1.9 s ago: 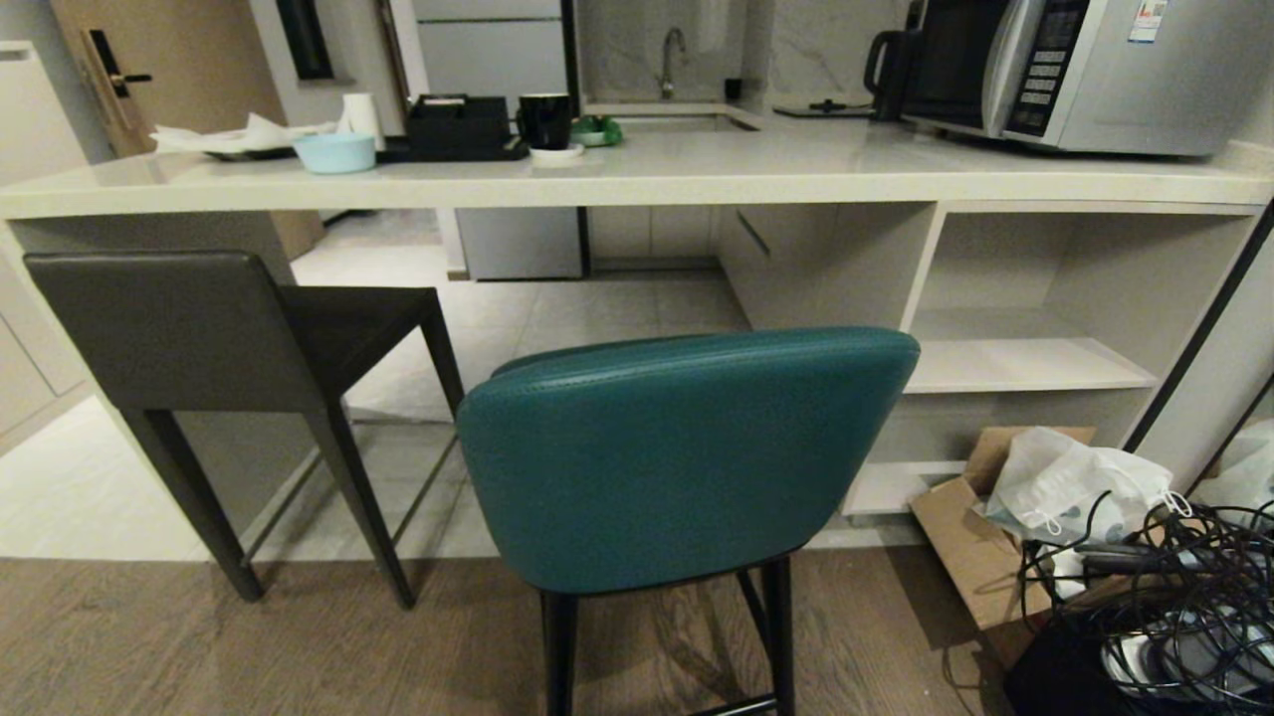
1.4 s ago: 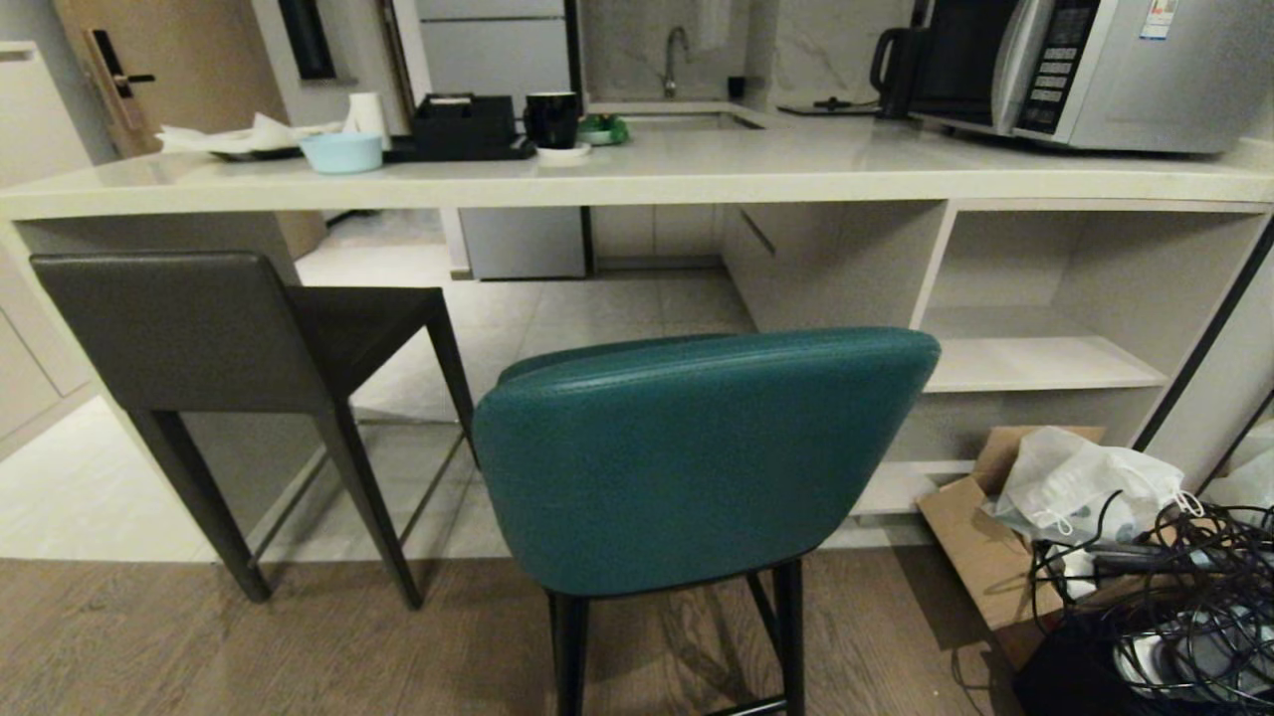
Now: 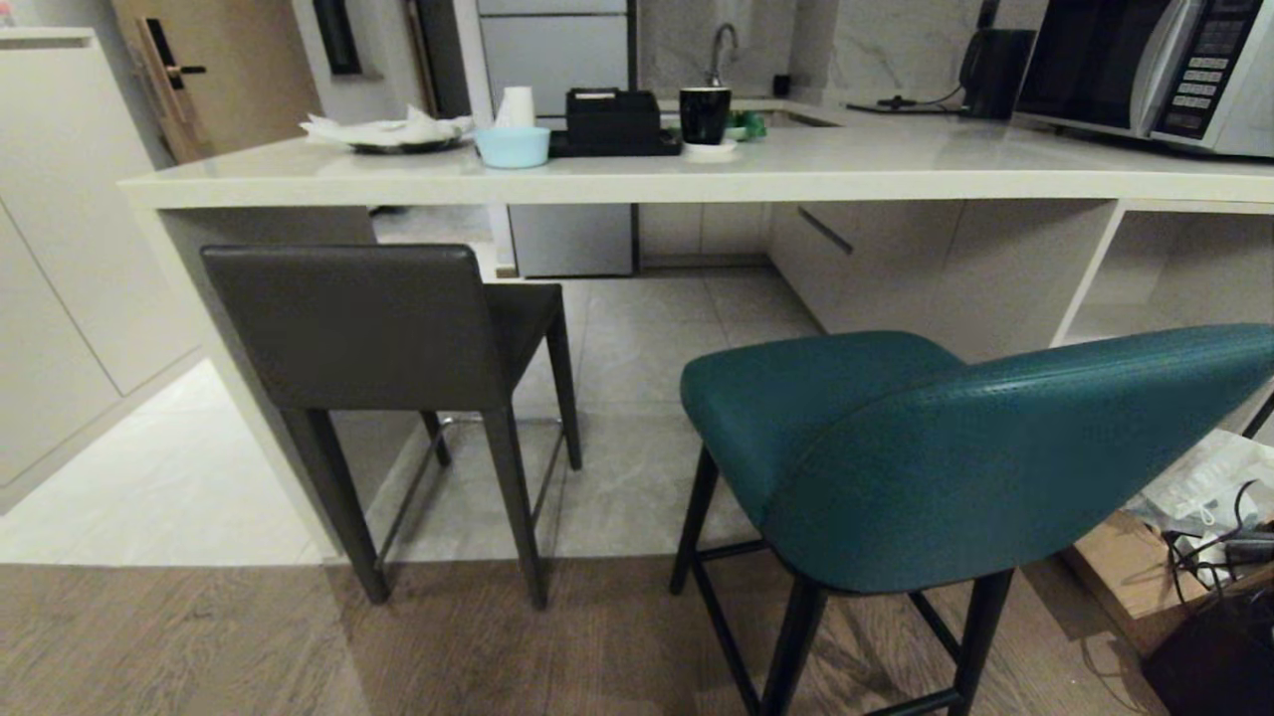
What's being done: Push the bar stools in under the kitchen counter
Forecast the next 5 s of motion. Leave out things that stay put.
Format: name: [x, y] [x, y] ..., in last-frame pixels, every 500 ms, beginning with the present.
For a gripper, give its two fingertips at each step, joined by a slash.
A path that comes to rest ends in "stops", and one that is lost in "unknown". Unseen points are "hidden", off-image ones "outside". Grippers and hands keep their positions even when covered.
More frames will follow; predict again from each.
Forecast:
dark grey bar stool: [400, 402] [451, 402] [504, 402] [567, 402] [629, 402] [623, 410] [625, 448] [625, 496] [627, 543] [627, 555] [627, 555]
teal bar stool: [934, 533] [999, 533] [1051, 531] [1099, 529] [1135, 527] [1136, 534] [1192, 581] [1249, 643] [1266, 685] [1270, 696] [1270, 696]

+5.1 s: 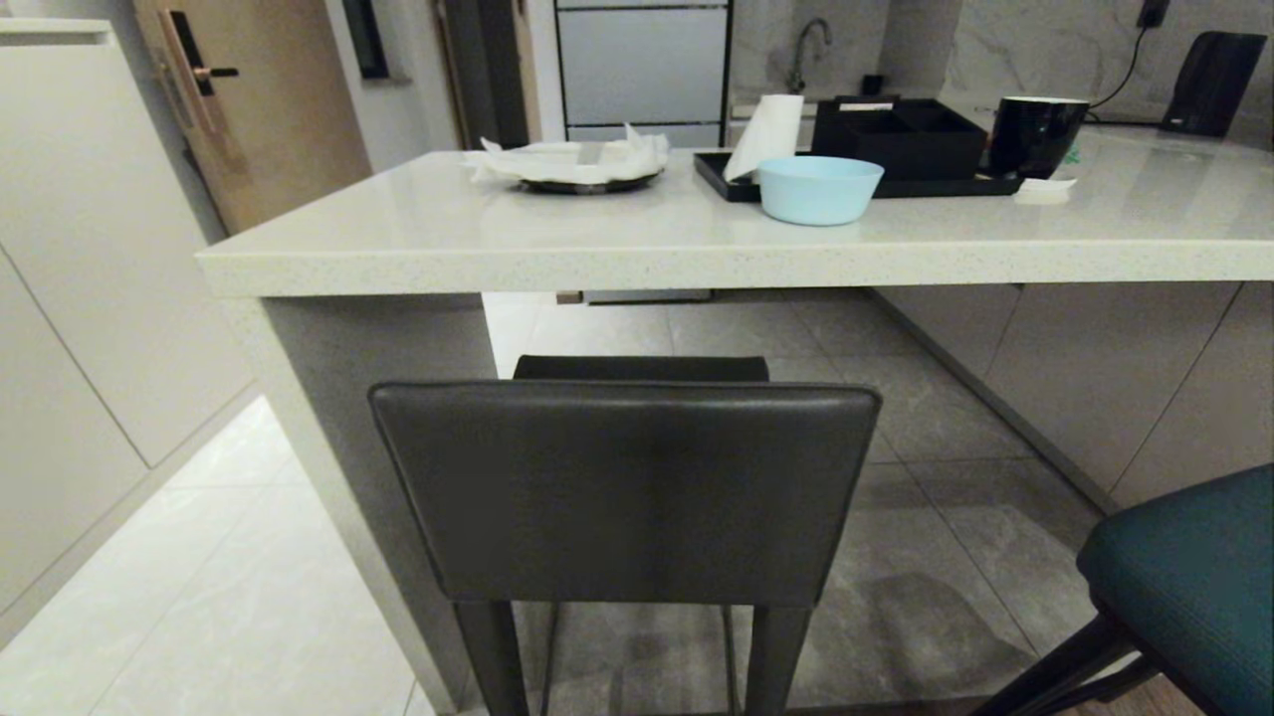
teal bar stool: [1270, 696] [1270, 696] [1270, 696] [1270, 696] [1270, 696] [1270, 696] [1270, 696] [1270, 694] [1262, 666] [1219, 603] [1161, 548]
robot's left gripper: outside [209, 490]/[213, 495] [313, 513]/[325, 557] [350, 479]/[348, 556] [404, 481]/[395, 558] [416, 441]/[409, 509] [429, 455]/[422, 525] [433, 490]/[432, 561] [435, 492]/[433, 566] [432, 496]/[430, 572] [429, 506]/[426, 585]
robot's right gripper: outside [1171, 588]/[1172, 587] [1037, 604]/[1044, 565] [963, 584]/[942, 507] [886, 545]/[881, 473] [831, 526]/[832, 457] [796, 546]/[801, 471] [802, 563]/[805, 483] stops

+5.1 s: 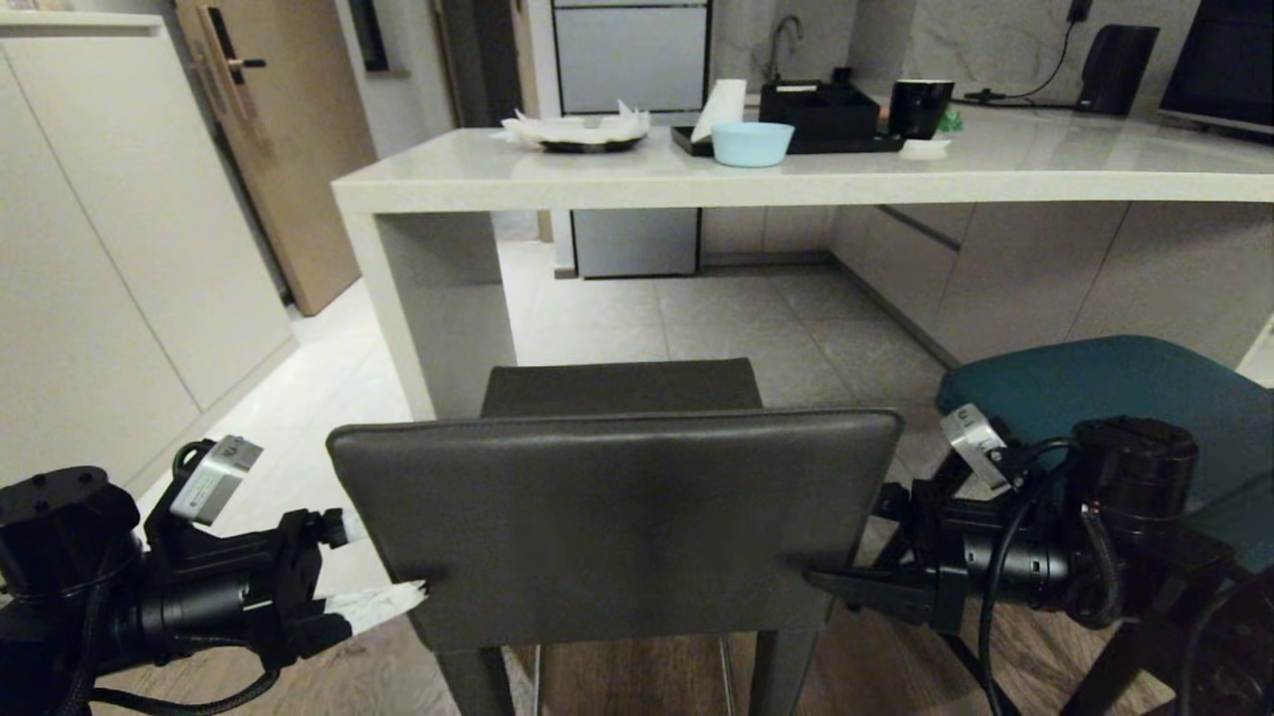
dark grey bar stool: [619, 579] [619, 583] [619, 585] [625, 581] [631, 559] stops
teal bar stool: [1153, 541] [1106, 509] stops
robot's left gripper: [429, 506]/[426, 586] [428, 508]/[425, 588] [426, 505]/[424, 586] [448, 529]/[437, 627] [472, 540]/[453, 655] [466, 525]/[458, 630] [416, 514]/[422, 596] [332, 475]/[393, 514] [251, 464]/[347, 474] [269, 458]/[316, 463] [230, 431]/[234, 432]
robot's right gripper: [804, 569]/[808, 490] [804, 569]/[809, 490] [808, 561]/[817, 485] [805, 510]/[832, 453] [787, 455]/[826, 413] [782, 443]/[824, 404] [800, 459]/[842, 414] [856, 462]/[916, 413] [944, 432]/[1054, 398] [998, 419]/[1054, 407] [1149, 402]/[1152, 401]

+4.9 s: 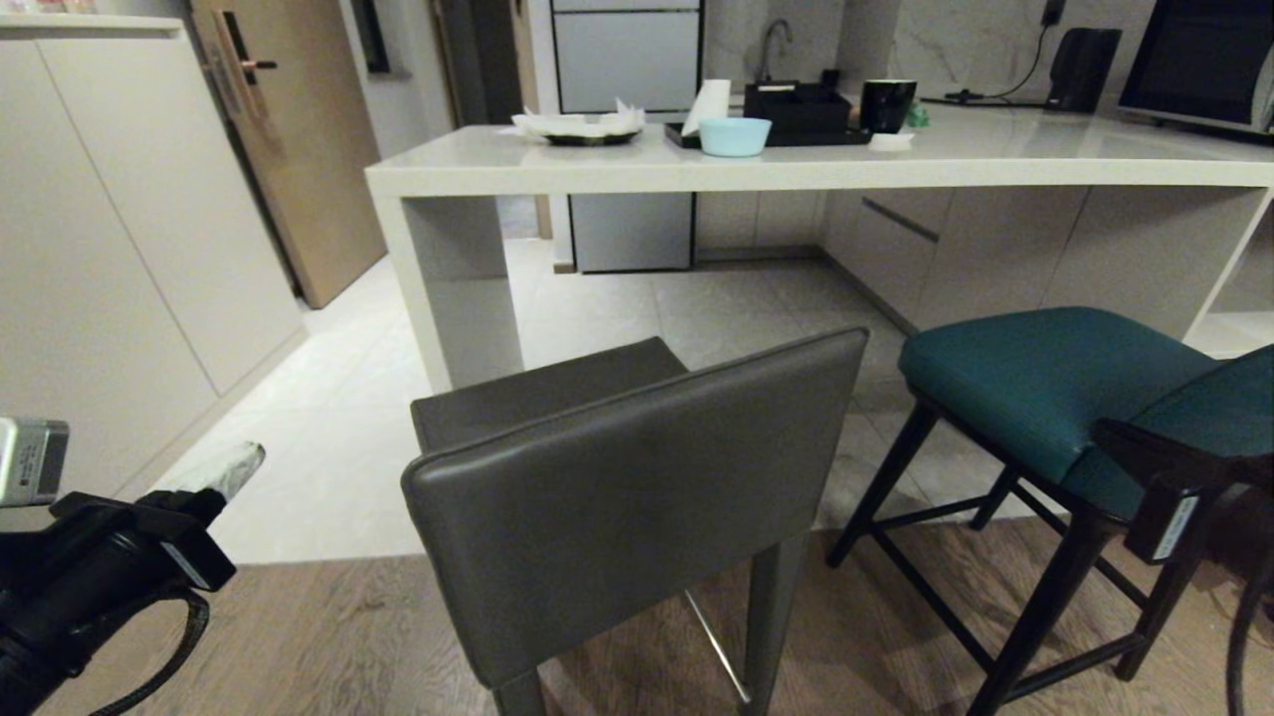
dark grey bar stool: [625, 553] [625, 553] [625, 553] [625, 553] [625, 553] [625, 553] [625, 553] [625, 553] [601, 553] [541, 553] [456, 552]
teal bar stool: [1103, 507] [1103, 507] [1103, 507] [1103, 507] [1103, 507] [1103, 507] [1103, 507] [1103, 507] [1092, 507] [1064, 506] [1022, 504]
robot's left gripper: [258, 437]/[261, 437] [137, 436]/[141, 436] [30, 628]/[34, 632] outside outside stops
robot's right gripper: [1093, 410]/[1096, 410] outside outside outside outside outside stops

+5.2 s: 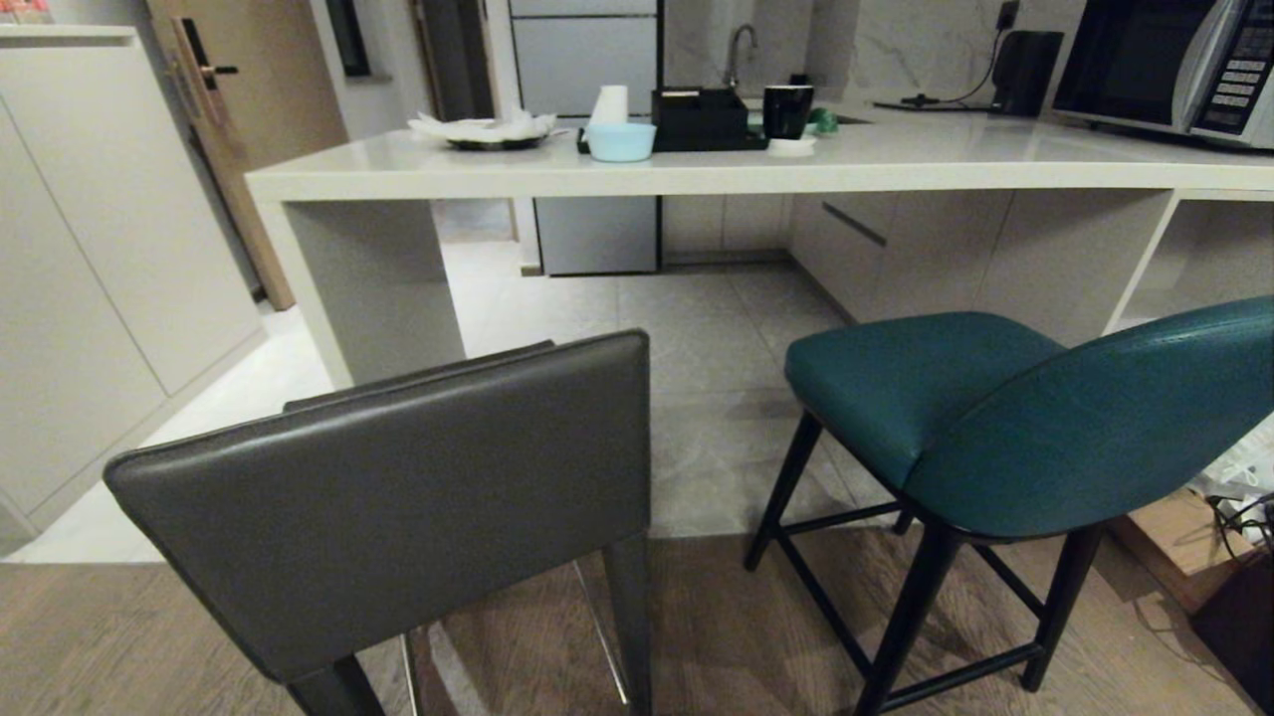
dark grey bar stool: [412, 551] [319, 551] [255, 551] [204, 549] [171, 546] [153, 543] stops
teal bar stool: [999, 503] [947, 499] [890, 497] [819, 497] [751, 498] [711, 499] stops
robot's left gripper: outside outside outside outside outside outside outside outside [272, 350]/[275, 350] [457, 386]/[461, 386] [499, 425]/[502, 426]
robot's right gripper: outside outside outside outside outside outside outside outside [1201, 385]/[1203, 385] [988, 270]/[990, 270] [892, 294]/[893, 294]

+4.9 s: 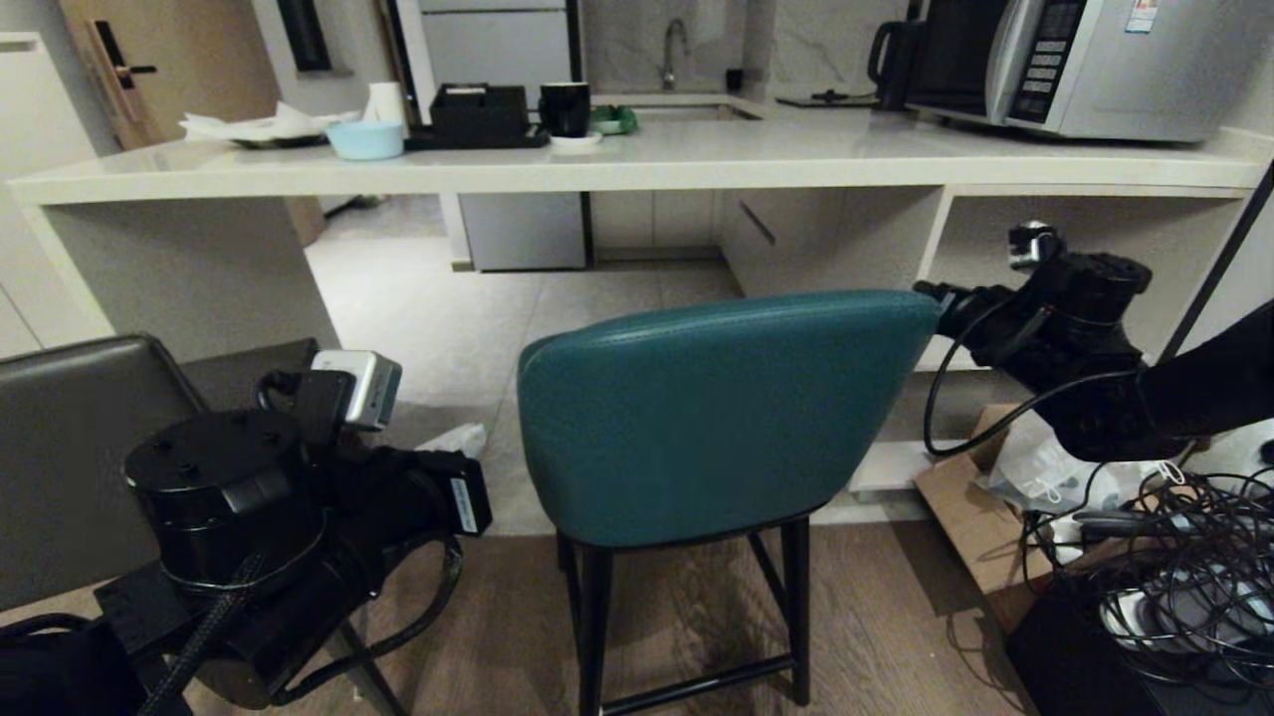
dark grey bar stool: [153, 543] [153, 543] [153, 543] [153, 543] [153, 543] [153, 543] [153, 543] [153, 543] [153, 543] [121, 582] [98, 609]
teal bar stool: [711, 499] [712, 496] [713, 494] [695, 489] [695, 490] [701, 495] [701, 495] [701, 495] [701, 495] [715, 540] [727, 571]
robot's left gripper: [483, 419]/[487, 419] [546, 454]/[548, 454] [551, 449]/[554, 449] [523, 420]/[526, 420] [500, 406]/[502, 406] [476, 412]/[479, 412] [456, 393]/[459, 393] [460, 361]/[463, 362] [442, 393]/[445, 393] [420, 395]/[423, 395] [411, 410]/[414, 411]
robot's right gripper: [917, 274]/[919, 275] [860, 320]/[862, 320] [854, 322]/[855, 322] [842, 324]/[843, 324] [841, 323]/[842, 323] [870, 334]/[872, 334] [950, 341]/[951, 341] [901, 352]/[902, 352] [930, 347]/[932, 347] [1011, 330]/[1013, 330] [1022, 358]/[1024, 359]

